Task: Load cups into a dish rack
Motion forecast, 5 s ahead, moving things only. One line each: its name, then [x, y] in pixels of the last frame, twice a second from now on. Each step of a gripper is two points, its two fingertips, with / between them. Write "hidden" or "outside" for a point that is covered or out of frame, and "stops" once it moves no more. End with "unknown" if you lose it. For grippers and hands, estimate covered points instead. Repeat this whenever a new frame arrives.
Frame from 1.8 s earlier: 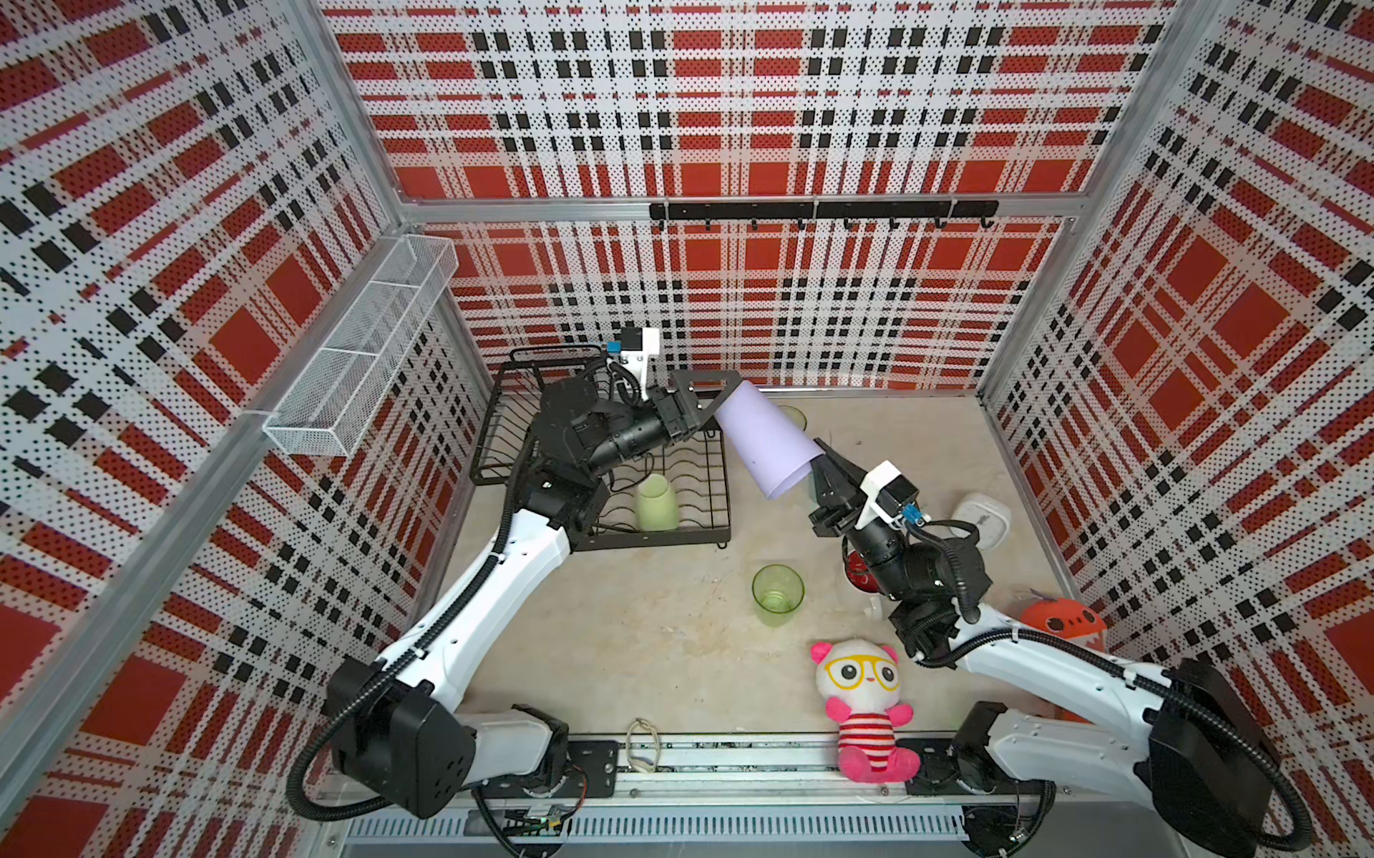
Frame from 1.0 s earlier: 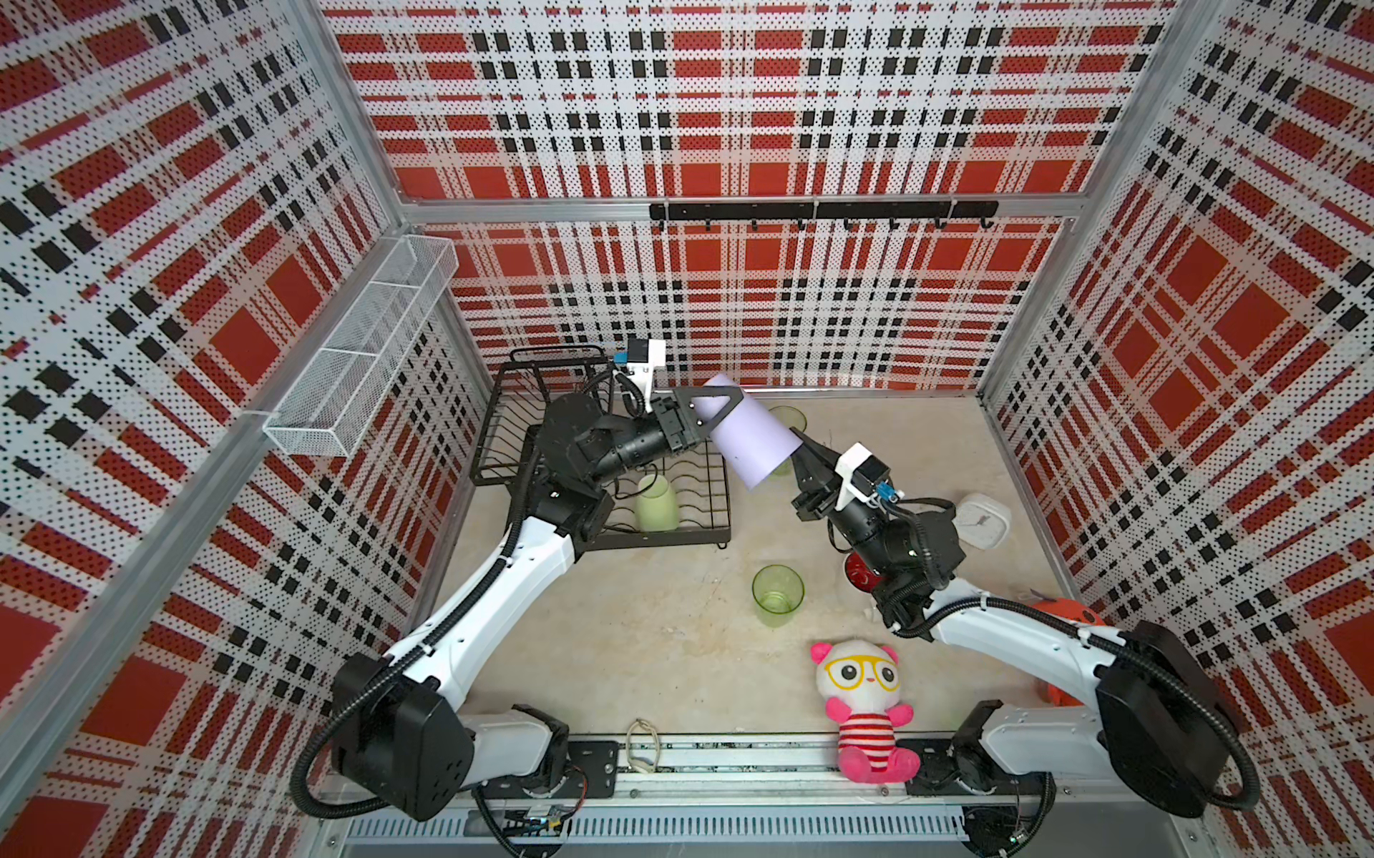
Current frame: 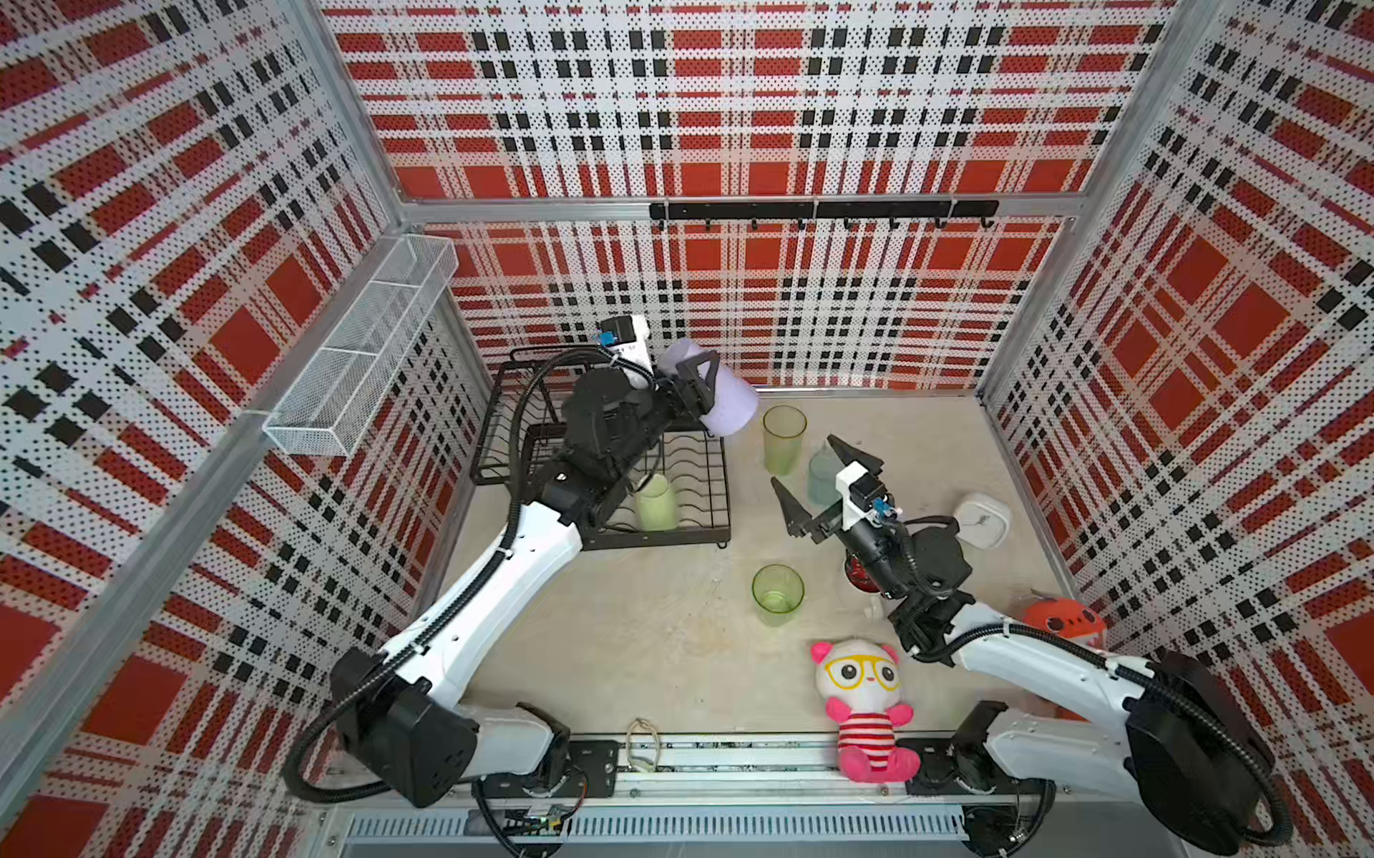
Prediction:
lavender cup: [711, 390] [693, 416] hidden hidden hidden hidden hidden hidden hidden [659, 440] [659, 440]
robot's left gripper: [680, 364]/[716, 357] [663, 386]/[703, 379] [638, 399]/[674, 391] [637, 409]/[671, 400] [631, 411]/[664, 402] [630, 409]/[663, 401] [628, 408]/[667, 398] [627, 406]/[670, 396] [634, 366]/[685, 354] [640, 345]/[700, 341] [637, 373]/[691, 370]
robot's right gripper: [773, 479]/[828, 439] [785, 476]/[843, 438] [792, 478]/[850, 442] [792, 481]/[850, 444] [790, 484]/[847, 447] [790, 480]/[847, 443] [789, 479]/[846, 442] [788, 473]/[845, 437] [781, 451]/[836, 429] [781, 528]/[825, 508] [780, 582]/[813, 571]

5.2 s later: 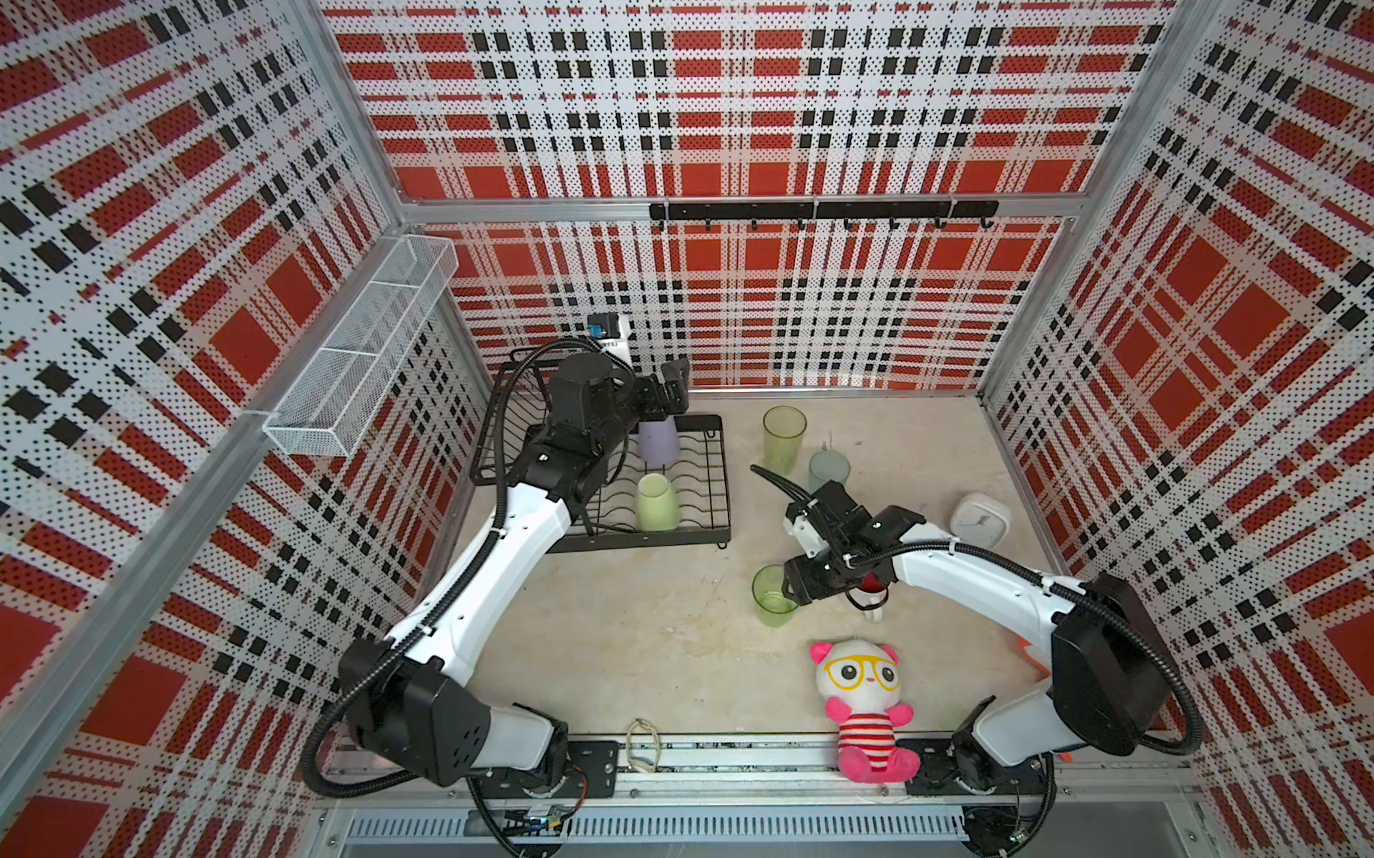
short translucent green cup: [777, 592] [769, 586] [770, 512] [774, 443] [756, 436] [761, 436] [765, 435] [754, 420] [728, 397] hidden hidden
robot's left gripper: [632, 368]/[688, 365] [631, 369]/[688, 367] [638, 365]/[691, 357] [679, 389]/[703, 366] [738, 410]/[749, 386] [750, 416]/[756, 394] [747, 414]/[753, 394] [721, 402]/[739, 384] [699, 377]/[738, 371] [694, 388]/[731, 385] [685, 410]/[720, 407]
robot's right gripper: [784, 593]/[811, 585] [785, 591]/[789, 590] [790, 519]/[793, 518] [809, 439]/[812, 438] [777, 432]/[780, 430] [785, 422]/[788, 420] [781, 417]/[786, 414] [766, 446]/[799, 423] [804, 470]/[845, 447] [853, 514]/[903, 509] [860, 517]/[911, 516]

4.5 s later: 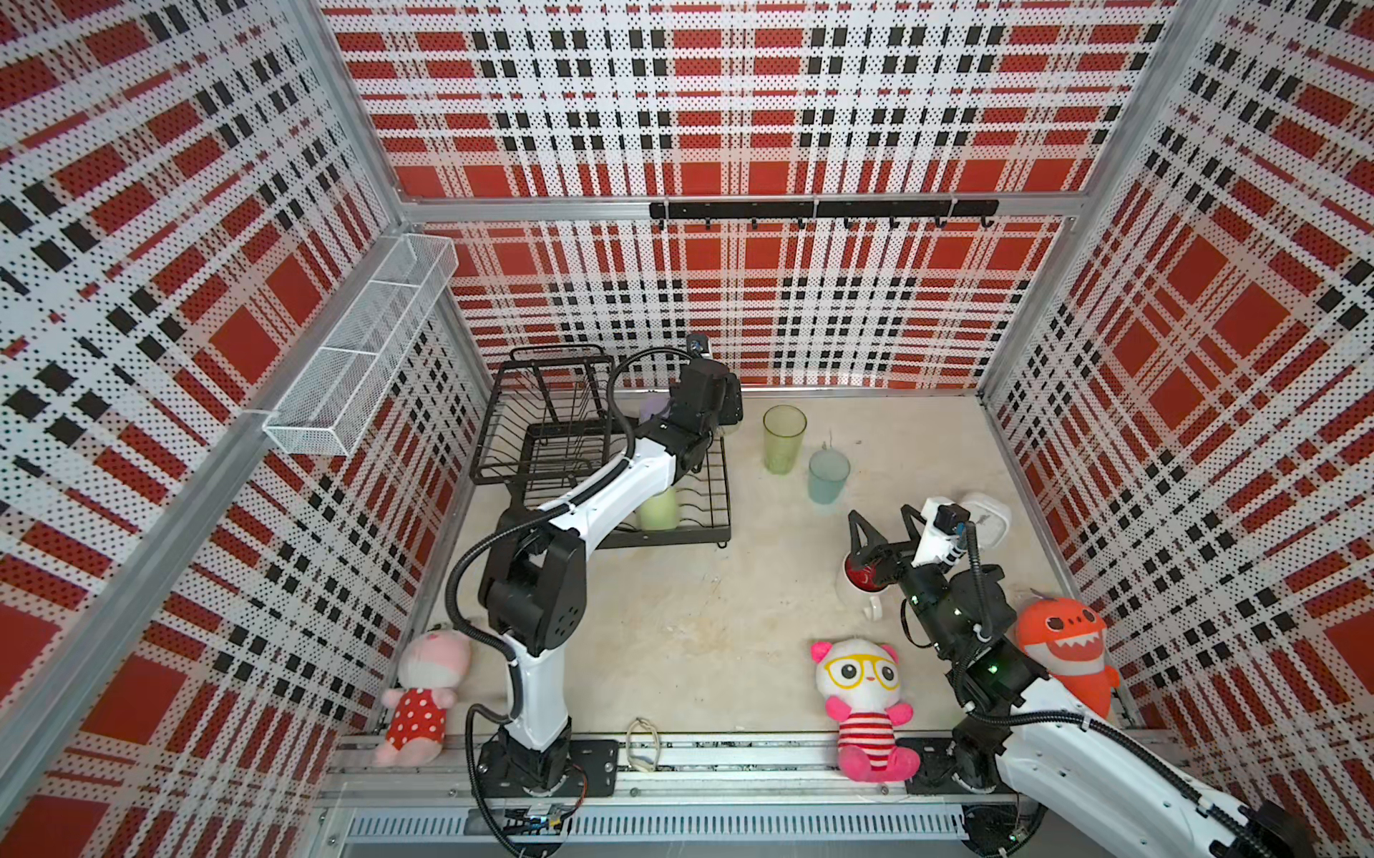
robot's left gripper: [694, 388]/[731, 385] [685, 410]/[720, 407] [675, 402]/[709, 397] [678, 413]/[711, 409] [684, 408]/[717, 404] [685, 409]/[718, 405] [684, 414]/[718, 411] [678, 426]/[718, 422] [678, 403]/[723, 397] [687, 368]/[743, 365] [690, 361]/[748, 364]
robot's right gripper: [852, 514]/[903, 509] [860, 517]/[911, 516] [858, 514]/[910, 513] [857, 514]/[908, 513] [857, 514]/[908, 513] [858, 513]/[910, 512] [858, 514]/[909, 512] [857, 510]/[908, 508] [825, 511]/[873, 504] [822, 475]/[870, 477] [836, 457]/[880, 466]

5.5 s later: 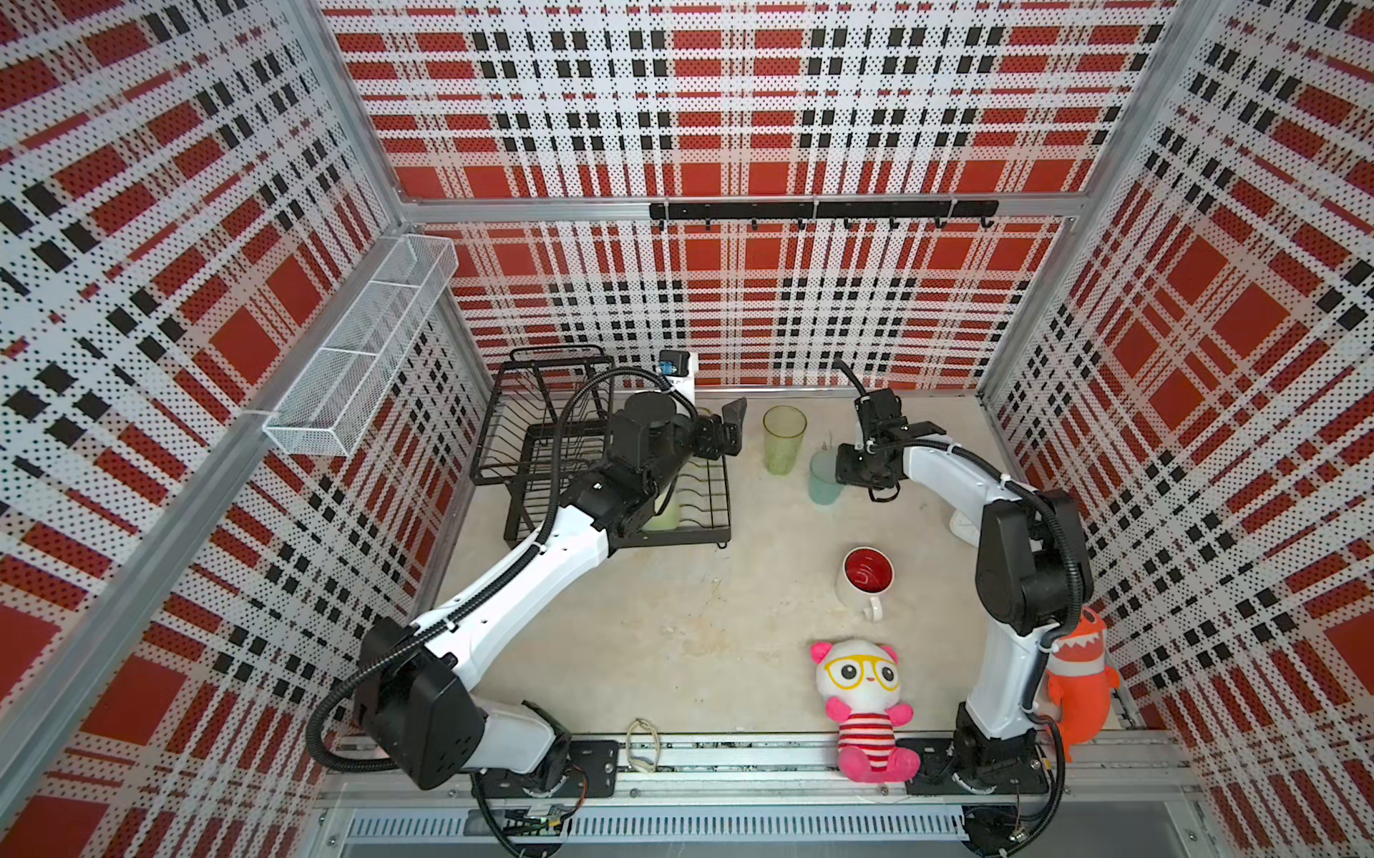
translucent teal cup: [829, 474] [829, 478] [837, 429] [834, 403] [815, 412] [796, 420] [764, 414] [719, 412] hidden hidden hidden
robot's left gripper: [689, 395]/[746, 405] [704, 407]/[761, 419] [712, 388]/[761, 398] [768, 384]/[791, 372] [791, 402]/[804, 386] [787, 404]/[797, 391] [762, 402]/[774, 389] [684, 388]/[718, 380] [669, 420]/[705, 414] [658, 431]/[692, 425] [648, 436]/[682, 430]
robot's right gripper: [839, 473]/[858, 477] [848, 481]/[851, 481] [859, 426]/[862, 426] [846, 409]/[848, 408] [828, 416]/[831, 414] [823, 416]/[825, 414] [805, 432]/[841, 410] [821, 457]/[870, 434] [828, 455]/[878, 439] [833, 450]/[883, 435] [843, 445]/[895, 430]

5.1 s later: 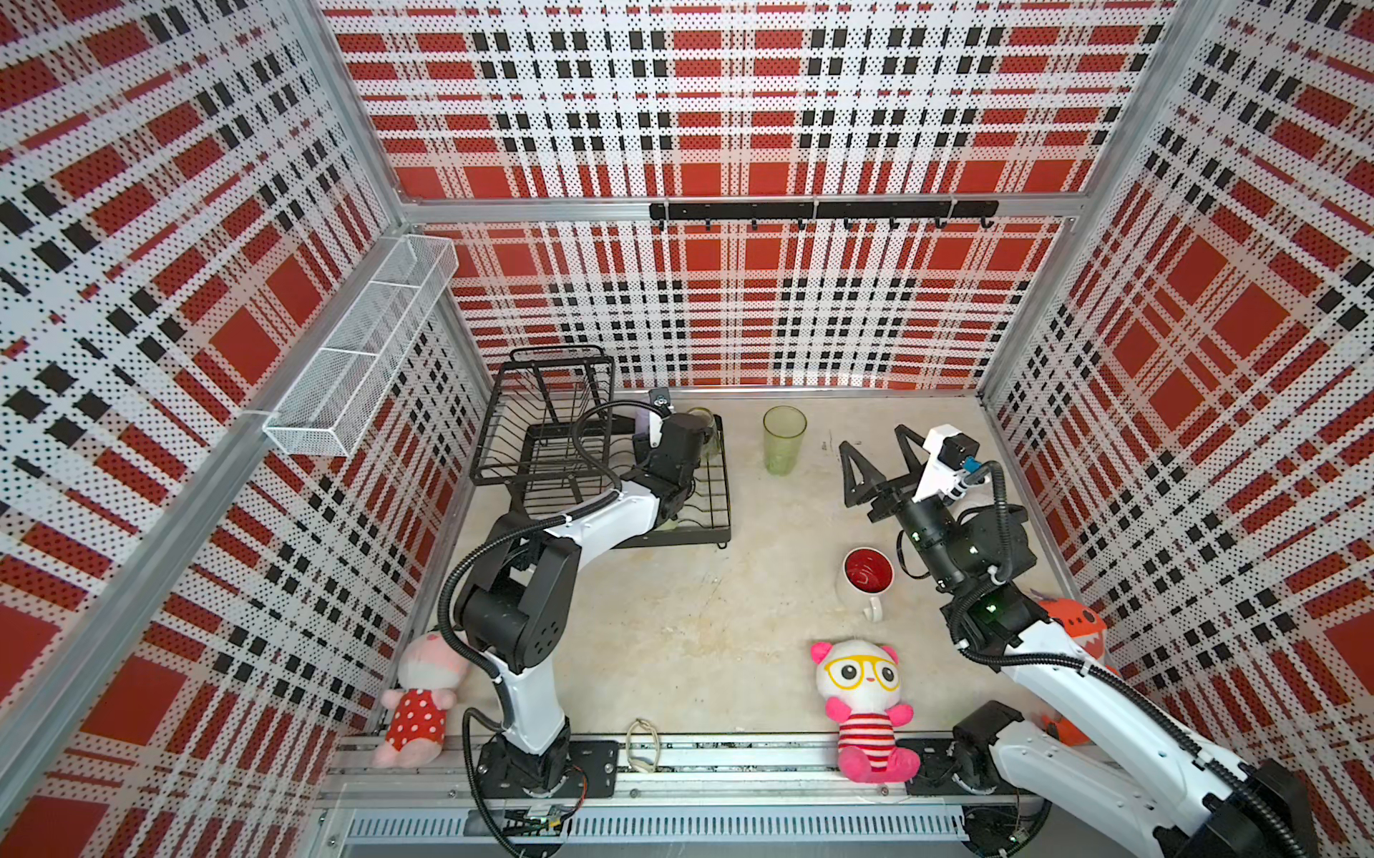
robot's left gripper: [644, 436]/[679, 430] [634, 439]/[668, 432] [634, 447]/[668, 440] [631, 447]/[669, 439] [628, 448]/[667, 439] [628, 435]/[674, 425] [641, 399]/[693, 388] [642, 407]/[691, 397] [662, 391]/[713, 399] [672, 388]/[718, 394] [675, 391]/[717, 386]
robot's right gripper: [843, 444]/[896, 429] [839, 445]/[892, 428] [836, 447]/[889, 429] [835, 448]/[887, 429] [834, 449]/[886, 429] [816, 436]/[865, 428] [793, 424]/[832, 437] [782, 419]/[814, 437] [791, 436]/[811, 447] [812, 454]/[815, 456] [827, 432]/[830, 433]

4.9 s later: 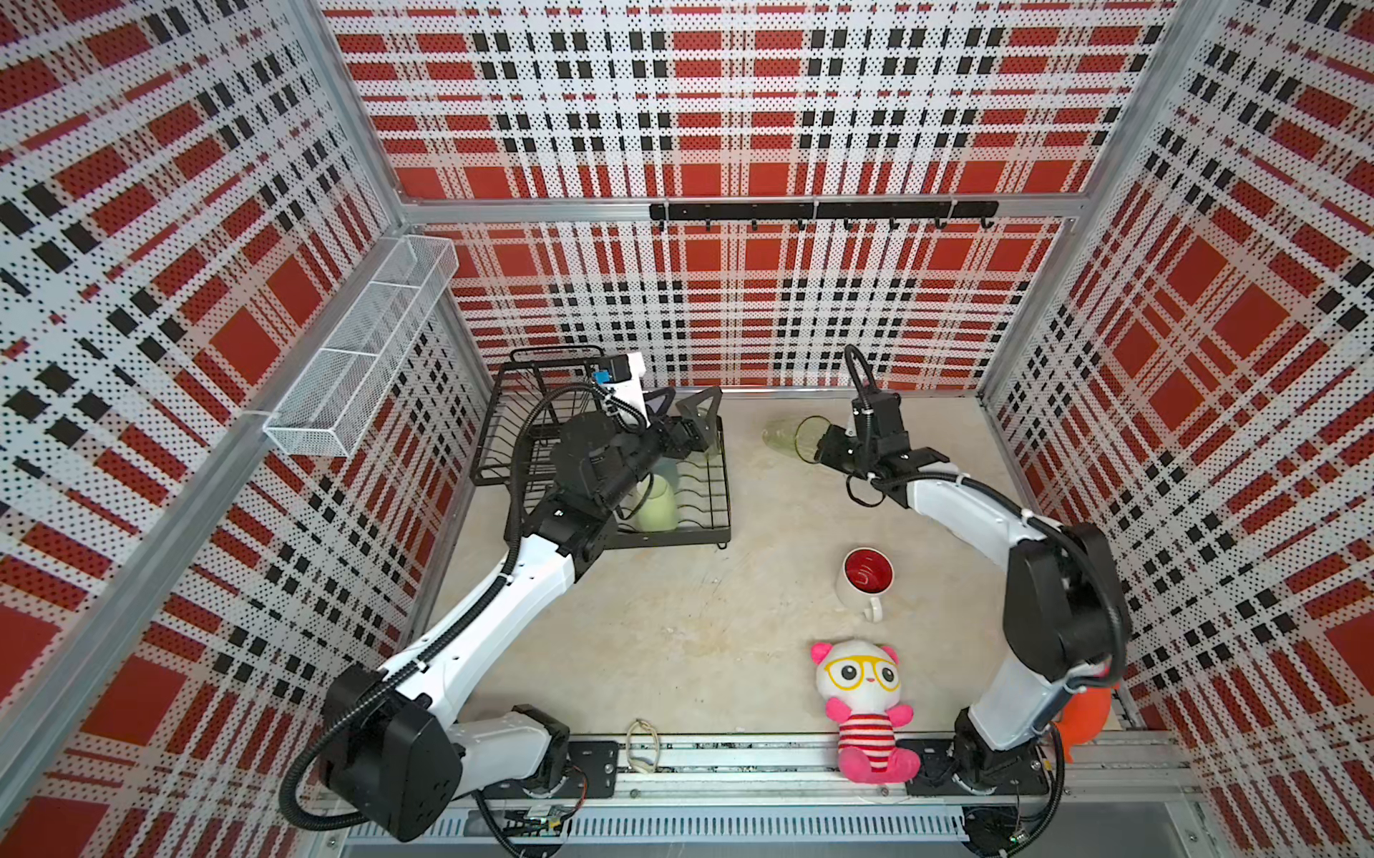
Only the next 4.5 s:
tall translucent green cup: [799, 438] [808, 419] [804, 409] [797, 432] [789, 435] [758, 419] [733, 427] [704, 444] hidden hidden
robot's left gripper: [674, 390]/[720, 391] [698, 397]/[727, 382] [746, 411]/[760, 393] [770, 412]/[776, 401] [766, 413]/[772, 405] [723, 390]/[751, 387] [705, 406]/[746, 407] [676, 423]/[715, 422] [682, 437]/[719, 437] [679, 434]/[716, 435]
robot's right gripper: [819, 443]/[823, 444] [838, 416]/[841, 417] [827, 409]/[829, 408] [813, 424]/[814, 422] [812, 426]/[818, 414] [825, 434]/[858, 420] [865, 488]/[918, 487] [871, 518]/[926, 516] stops

